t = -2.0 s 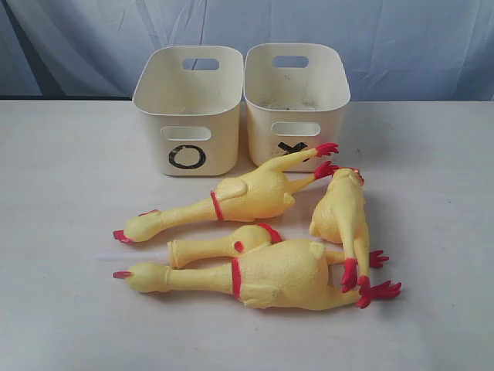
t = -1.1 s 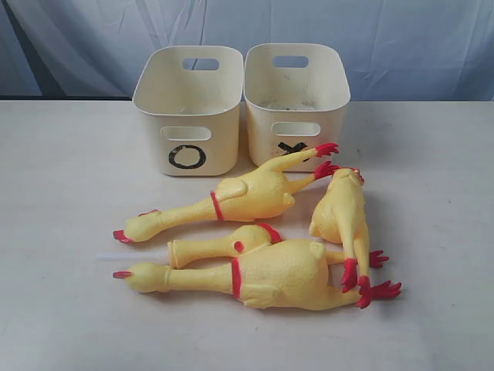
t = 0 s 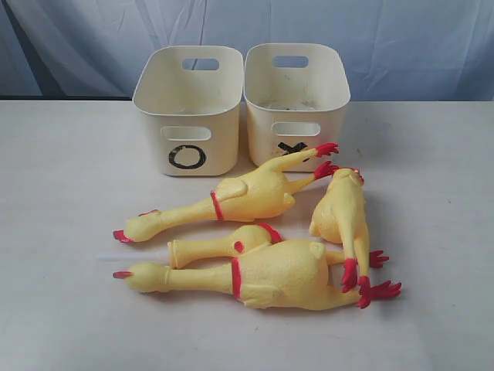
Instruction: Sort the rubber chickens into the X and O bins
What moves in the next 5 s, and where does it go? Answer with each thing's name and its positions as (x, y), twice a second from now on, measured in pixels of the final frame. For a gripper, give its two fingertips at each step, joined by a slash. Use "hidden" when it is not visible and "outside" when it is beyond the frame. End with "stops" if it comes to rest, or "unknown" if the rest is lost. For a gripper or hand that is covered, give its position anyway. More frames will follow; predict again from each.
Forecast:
headless rubber chicken body: (342, 219) (342, 219) (342, 219) (342, 219) (342, 219) (342, 219) (342, 219) (337, 215) (327, 203) (353, 125) (347, 32)
robot's right gripper: outside outside (476, 197)/(476, 197) (420, 219)/(421, 219) (354, 219)/(390, 226) (333, 229)/(368, 242) (322, 239)/(349, 248) (332, 242)/(341, 245) (326, 229)/(334, 232) (342, 172)/(352, 175) (342, 55)/(351, 59)

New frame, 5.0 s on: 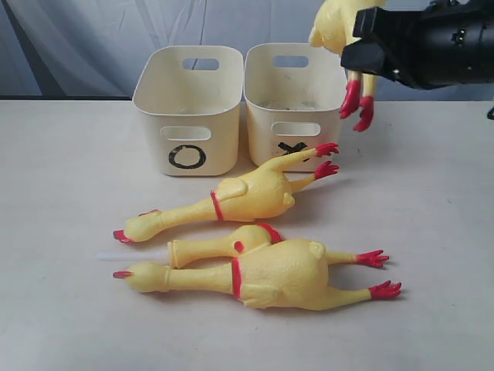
headless rubber chicken body: (347, 32) (315, 21) (297, 25) (287, 39) (278, 53) (289, 79) (300, 106) stops
robot's right gripper: (342, 55)/(351, 59) (305, 33)/(313, 36) (284, 51)/(292, 51) (281, 79)/(289, 78) (278, 84)/(287, 83) (264, 85)/(294, 82) (285, 29)/(307, 21) (325, 52)/(325, 52) (348, 96)/(348, 96) (427, 225)/(428, 225) (479, 268)/(479, 268)

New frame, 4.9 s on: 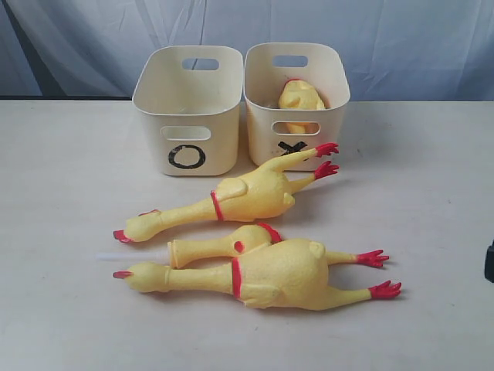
whole yellow rubber chicken: (237, 198) (237, 198) (237, 198) (237, 198) (237, 198) (237, 198) (237, 199) (244, 203) (226, 139) (178, 33) (130, 15)
whole yellow rubber chicken: (266, 277) (266, 277) (266, 277) (266, 277) (266, 277) (266, 277) (266, 277) (266, 280) (267, 286) (268, 291) (268, 291)
rubber chicken head with white tube: (216, 247) (216, 247) (216, 247) (216, 247) (216, 247) (216, 247) (216, 247) (217, 250) (217, 237) (215, 211) (213, 205)
robot's left gripper: outside (38, 49)/(38, 49) (102, 125)/(112, 146) (175, 154)/(187, 189) (196, 184)/(205, 217) (192, 201)/(201, 234) (196, 217)/(200, 231) (198, 214)/(200, 228) (207, 196)/(207, 210) (154, 45)/(166, 55) (125, 7)/(140, 11)

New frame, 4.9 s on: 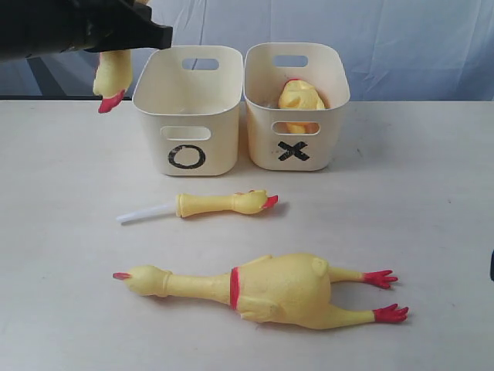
whole yellow rubber chicken: (131, 15) (124, 15) (132, 15) (155, 31) (137, 19) (147, 50) (155, 68) (157, 81) (159, 95) (161, 102) (161, 102)
robot's left gripper: (130, 7)/(146, 11) (123, 6)/(138, 12) (130, 5)/(145, 10) (158, 43)/(171, 46) (136, 29)/(149, 31) (130, 73)/(141, 75) (131, 91)/(142, 94) (128, 104)/(137, 110) (131, 89)/(148, 98) (141, 51)/(160, 60) (174, 58)/(190, 71)

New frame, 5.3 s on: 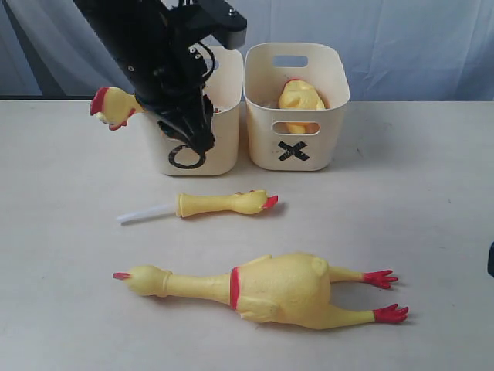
whole yellow rubber chicken: (268, 291) (268, 291) (268, 291) (268, 291) (268, 291) (268, 291) (269, 289) (273, 282) (281, 271) (320, 111) (283, 71)
robot's left gripper: (196, 130)/(207, 149) (182, 211)/(188, 238) (191, 287)/(179, 323) (208, 268)/(193, 319) (221, 277)/(208, 327) (217, 273)/(206, 320) (206, 263)/(198, 307) (205, 274)/(201, 293) (207, 274)/(205, 291) (257, 148)/(266, 161) (199, 59)/(211, 59)

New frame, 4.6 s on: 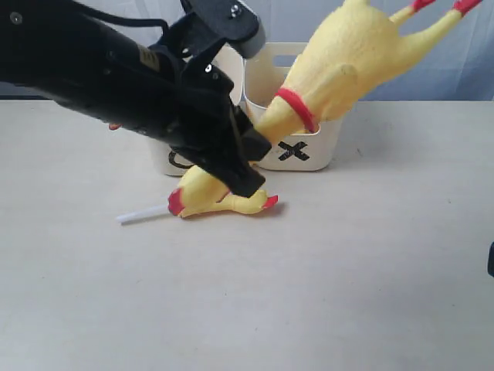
whole yellow rubber chicken: (326, 87) (277, 69) (228, 51) (189, 40) (188, 52) (187, 47) (183, 36) (185, 55) (188, 69) (190, 84) (203, 100)
robot's left gripper: (260, 135)/(270, 147) (189, 48)/(201, 47) (207, 46)/(216, 40) (183, 49)/(192, 45) (176, 73)/(186, 69) (177, 70)/(186, 66) (174, 52)/(183, 48) (172, 71)/(182, 67) (169, 83)/(178, 79) (174, 99)/(186, 94) (175, 86)/(202, 71)

